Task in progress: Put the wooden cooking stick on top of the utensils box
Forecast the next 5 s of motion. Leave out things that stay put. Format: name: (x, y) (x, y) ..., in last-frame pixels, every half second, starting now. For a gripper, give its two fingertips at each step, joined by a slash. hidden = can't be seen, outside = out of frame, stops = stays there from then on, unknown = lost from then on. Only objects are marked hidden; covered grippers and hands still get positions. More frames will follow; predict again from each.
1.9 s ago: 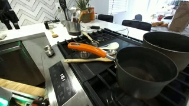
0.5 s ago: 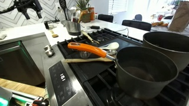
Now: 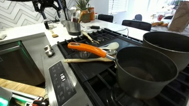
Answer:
gripper: (60, 18)/(46, 19) (69, 18)/(56, 19) (70, 17)/(57, 18) (78, 22)/(67, 22) (86, 26)/(76, 27) (87, 26)/(78, 27) (87, 29)/(78, 30) (86, 30)/(78, 32) (86, 32)/(80, 34) (85, 33)/(82, 34) (84, 30)/(82, 31)

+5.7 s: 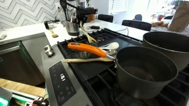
wooden slotted spoon: (88, 36) (87, 35) (85, 34) (83, 32) (80, 27) (80, 23) (79, 22) (75, 20) (68, 18) (68, 15) (70, 18)
gripper: (82, 27)/(80, 28) (81, 26)/(78, 26) (79, 23)/(76, 24) (75, 22)/(72, 23) (70, 18)/(68, 19) (69, 18)/(67, 19) (69, 18)/(67, 19) (65, 15)/(63, 17) (59, 13)/(57, 15) (63, 11)/(61, 13) (66, 15)/(64, 17)

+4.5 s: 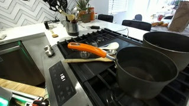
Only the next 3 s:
wooden slotted spoon: (68, 15) (70, 18) (70, 20) (70, 21) stops
gripper: (63, 11)/(61, 13) (66, 15)/(64, 17) (67, 17)/(65, 19) (67, 14)/(62, 19) (59, 16)/(52, 20) (51, 13)/(42, 17) (49, 16)/(37, 18)

